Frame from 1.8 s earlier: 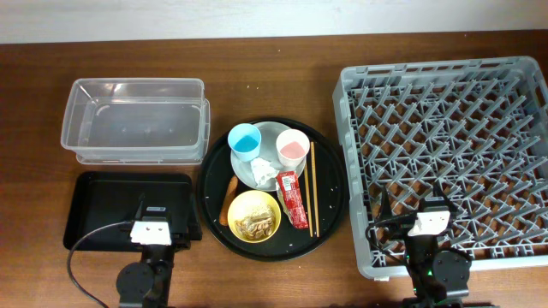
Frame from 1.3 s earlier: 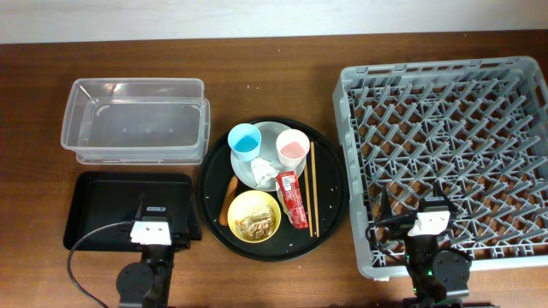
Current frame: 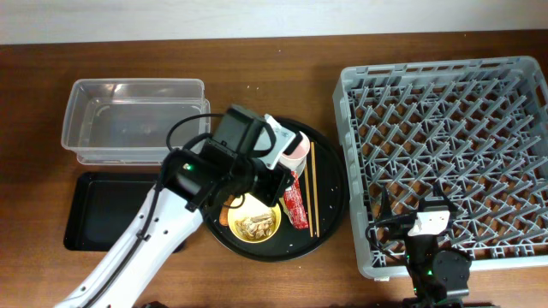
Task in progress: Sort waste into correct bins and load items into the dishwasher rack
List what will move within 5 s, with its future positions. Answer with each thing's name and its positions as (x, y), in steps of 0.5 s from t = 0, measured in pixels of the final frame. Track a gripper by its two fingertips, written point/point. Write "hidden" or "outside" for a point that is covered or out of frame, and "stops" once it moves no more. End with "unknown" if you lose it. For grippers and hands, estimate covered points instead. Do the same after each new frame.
yellow bowl: (254, 216) (254, 216) (255, 215) (257, 216) (255, 214) (252, 213) (192, 193) (114, 189) (124, 190) (112, 179) (118, 180)
rice and peanut shell scraps: (255, 223) (255, 223) (256, 222) (259, 223) hidden hidden (151, 187) (111, 196) (119, 211) (115, 221) (119, 221)
robot's left gripper: (289, 178)/(292, 180) (272, 198)/(281, 200) (270, 208)/(279, 210) (276, 205)/(285, 207) (276, 217)/(286, 220) (277, 222)/(277, 222) (246, 181)/(246, 181) (118, 170)/(118, 170) (127, 178)/(127, 178) (103, 175)/(103, 175) (106, 177)/(106, 177)

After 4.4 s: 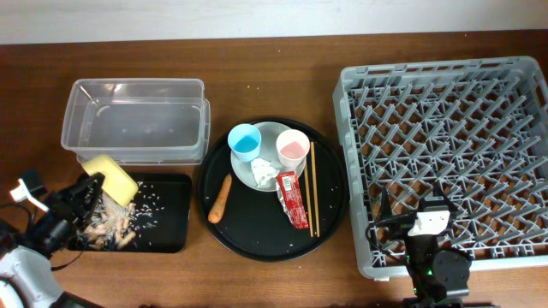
yellow bowl: (111, 179) (117, 179) (152, 183) (225, 198) (266, 212) (266, 217) stops
robot's left gripper: (102, 175)/(102, 175) (105, 176)/(105, 176) (117, 181)/(117, 181) (233, 174)/(233, 174) (291, 222)/(291, 222) (275, 223)/(294, 230) (209, 184)/(225, 185) (212, 203)/(226, 205) (215, 203)/(229, 205) (216, 193)/(225, 194) (161, 213)/(170, 211)

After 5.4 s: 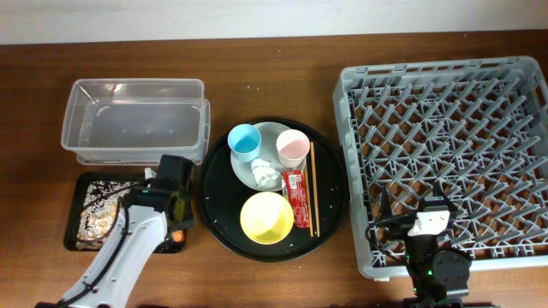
yellow bowl: (266, 217) (266, 217) (266, 217) (266, 217) (266, 217) (266, 217) (266, 217) (266, 218) (266, 222) (266, 230) (266, 231)
crumpled white napkin: (264, 172) (264, 172) (264, 172) hidden hidden hidden hidden (136, 140) stops
red wrapper: (296, 198) (296, 198) (296, 198) (296, 198) (296, 198) (296, 198) (296, 198) (296, 198) (296, 198) (293, 197) (241, 143)
blue cup: (245, 142) (245, 142) hidden (245, 142) (245, 142) (245, 142) (245, 142) (245, 142) (243, 146) (232, 167) (230, 171)
pink cup: (293, 148) (293, 148) (293, 148) (293, 148) (293, 148) (293, 148) (293, 148) (293, 148) (289, 149) (267, 151) (263, 151)
light grey plate: (268, 157) (268, 157) (268, 157) (268, 157) (268, 157) (268, 157) (268, 157) (268, 157) (266, 159) (258, 173) (256, 175)
robot's left gripper: (157, 224)/(174, 220) (233, 150)/(251, 150) (254, 175)/(273, 176) (254, 174)/(268, 175) (246, 163)/(246, 163) (147, 131)/(147, 131) (136, 125)/(169, 109) (267, 182)/(295, 188) (279, 187)/(305, 194) (290, 190)/(290, 190) (198, 118)/(198, 118)

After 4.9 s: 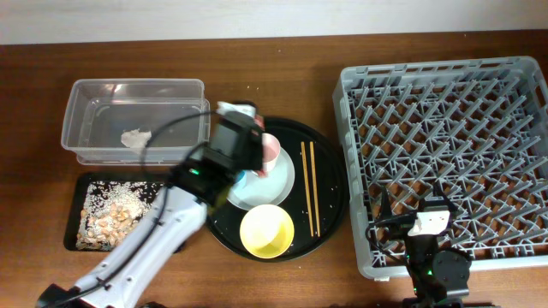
red wrapper: (259, 146) (192, 134) (174, 130) (174, 130) hidden hidden hidden (174, 130) (174, 130) hidden hidden
blue cup: (230, 171) (230, 171) (230, 171) (228, 168) (230, 150) (287, 155) (295, 157) (302, 159) (350, 148) (387, 139) (382, 144)
robot's left gripper: (255, 142)/(255, 142) (143, 129)/(156, 122) (211, 177)/(232, 173) (217, 178)/(225, 176) (208, 145)/(208, 145) (274, 148)/(274, 148) (292, 161)/(292, 161) (294, 161)/(294, 163) (276, 149)/(288, 156) (260, 151)/(276, 156) (259, 151)/(275, 155)
robot's right gripper: (385, 188)/(432, 184) (385, 188)/(432, 184) (385, 188)/(432, 184) (381, 188)/(425, 184) (393, 201)/(445, 184) (321, 207)/(319, 172) (316, 200)/(312, 166) (315, 193)/(312, 170) (336, 151)/(343, 136) (383, 151)/(404, 151) (381, 144)/(401, 144)

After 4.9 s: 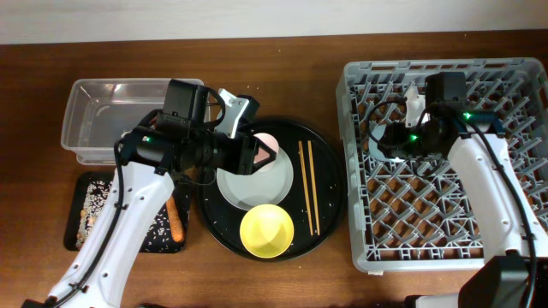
yellow bowl: (266, 231) (266, 231) (266, 231) (266, 231) (266, 231) (266, 231) (266, 231) (266, 231) (266, 231) (266, 231) (270, 215)
blue cup: (384, 143) (375, 150) (374, 151) hidden hidden (374, 151) (374, 151) (374, 151) (374, 151) (374, 151) hidden
pink cup: (263, 151) (263, 151) (263, 151) (272, 140) (283, 133) (297, 143) (303, 149) (354, 183) (393, 211) (385, 218) (384, 219)
robot's left gripper: (259, 151)/(275, 156) (259, 151)/(275, 155) (229, 145)/(249, 145) (249, 153)/(249, 153) (286, 135)/(286, 135) (294, 140)/(294, 140) (296, 144)/(298, 145) (254, 134)/(262, 134) (248, 141)/(256, 141) (244, 145)/(256, 144) (231, 233)/(247, 234)
robot's right gripper: (382, 144)/(402, 145) (364, 150)/(404, 148) (352, 173)/(388, 172) (353, 173)/(391, 172) (318, 167)/(327, 144) (304, 174)/(304, 147) (301, 162)/(302, 140) (368, 171)/(391, 170) (386, 208)/(409, 210) (374, 207)/(416, 209) (363, 193)/(404, 193)

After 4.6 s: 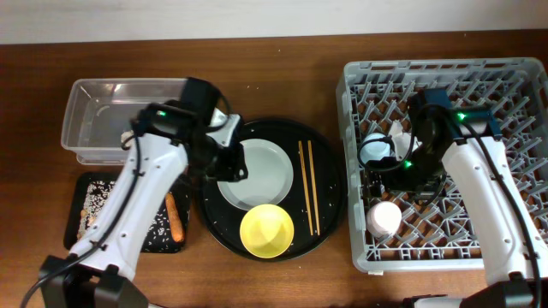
yellow bowl: (266, 231) (271, 211) (275, 191) (278, 186) (280, 186) (300, 146) hidden (433, 95) (422, 116) (405, 116) (402, 117)
robot's left gripper: (234, 168)/(247, 168) (235, 237)/(247, 237) (247, 195)/(247, 195) (249, 188)/(249, 188) (251, 187)/(251, 187) (228, 149)/(275, 157) (227, 149)/(274, 157) (227, 149)/(274, 157) (227, 149)/(274, 157) (227, 149)/(274, 157) (169, 141)/(219, 134)
robot's right gripper: (365, 194)/(408, 196) (363, 193)/(404, 193) (349, 176)/(380, 168) (296, 178)/(301, 175) (299, 172)/(300, 171) (365, 96)/(365, 95) (464, 58)/(464, 58) (421, 94)/(443, 71) (467, 83)/(471, 83) (399, 107)/(399, 107) (286, 160)/(302, 152)

